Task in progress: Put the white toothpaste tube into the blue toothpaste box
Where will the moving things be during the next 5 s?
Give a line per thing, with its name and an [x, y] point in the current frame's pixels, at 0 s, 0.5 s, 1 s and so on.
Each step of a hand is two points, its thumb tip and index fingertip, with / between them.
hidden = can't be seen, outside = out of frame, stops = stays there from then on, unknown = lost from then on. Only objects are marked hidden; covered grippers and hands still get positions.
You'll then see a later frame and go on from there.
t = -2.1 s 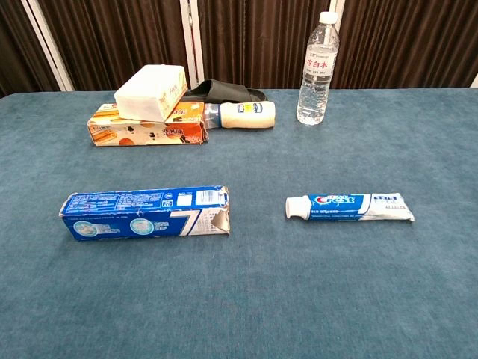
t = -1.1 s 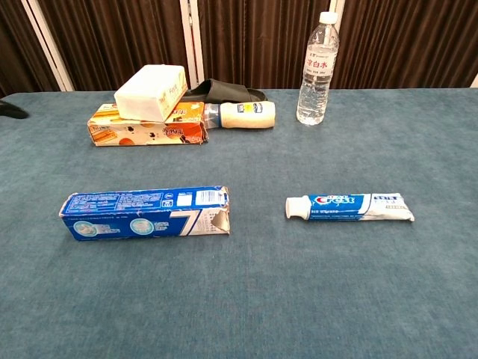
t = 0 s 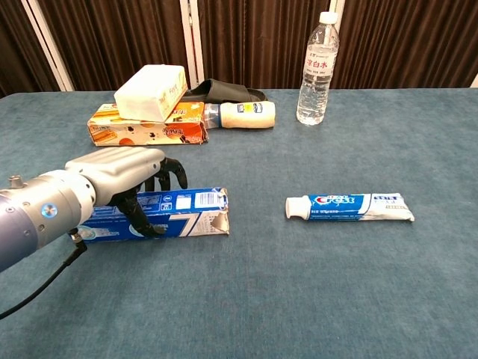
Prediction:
blue toothpaste box: [146, 215] [145, 215] [93, 129] [63, 92] [57, 96] [54, 92] [53, 93] [64, 101] [140, 120] [217, 102] [234, 85]
white and blue toothpaste tube: [350, 207] [350, 207] [350, 207] [350, 207] [350, 207] [350, 207] [350, 210] [357, 171] [422, 10] hidden hidden
left robot hand: [164, 231]/[184, 187] [170, 223]/[180, 179] [122, 143]/[137, 96] [85, 106]/[99, 52] [77, 109]/[87, 54] [74, 103]/[82, 48] [75, 103]/[83, 49] [84, 113]/[90, 58] [156, 127]/[160, 76] [227, 116]/[222, 61] [243, 96]/[233, 36]
right robot hand: outside outside outside [438, 173]/[401, 111] [391, 220]/[356, 168] [388, 224]/[358, 186] [377, 221]/[367, 197] [384, 188]/[377, 159] outside outside outside

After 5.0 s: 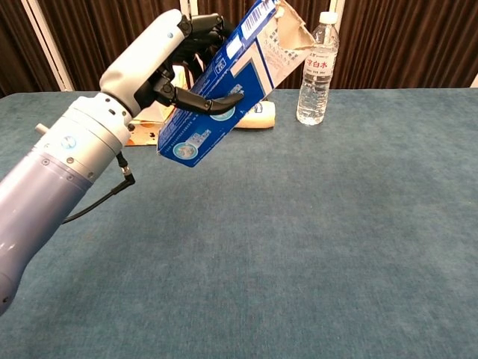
blue toothpaste box: [234, 85] [243, 90] [269, 81] [285, 74] [310, 68] [330, 63] [342, 58] [354, 57] [357, 50] [357, 53] [360, 54]
white and blue toothpaste tube: hidden [370, 2] [353, 2] [363, 3] [384, 3] hidden hidden hidden hidden hidden hidden
left robot hand: [243, 96]/[233, 36] [253, 100]/[244, 40] [280, 93]/[272, 30] [297, 83]/[288, 19] [323, 74]/[312, 8] [345, 67]/[330, 2] [360, 60]/[342, 0] [375, 56]/[352, 0] [379, 50]/[355, 0] [378, 53]/[355, 0] [381, 54]/[358, 0]

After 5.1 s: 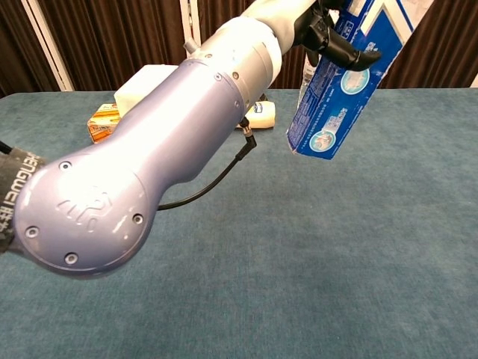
blue toothpaste box: [361, 54] [381, 58] [403, 33] [406, 16] [396, 9] [378, 7] [352, 7] [297, 7] [196, 3] [199, 5] [169, 81]
left robot hand: [382, 55]/[358, 0] [403, 57]/[379, 0] [432, 29]/[400, 0] [436, 0]/[388, 0] outside outside outside outside outside outside outside

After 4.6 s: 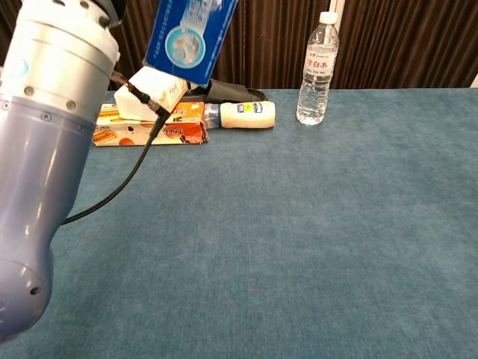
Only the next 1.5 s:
blue toothpaste box: [205, 6] [160, 100] [132, 174] [125, 197]
left robot hand: outside [162, 137]/[170, 96] [137, 176]/[154, 124] [72, 192]/[98, 119]

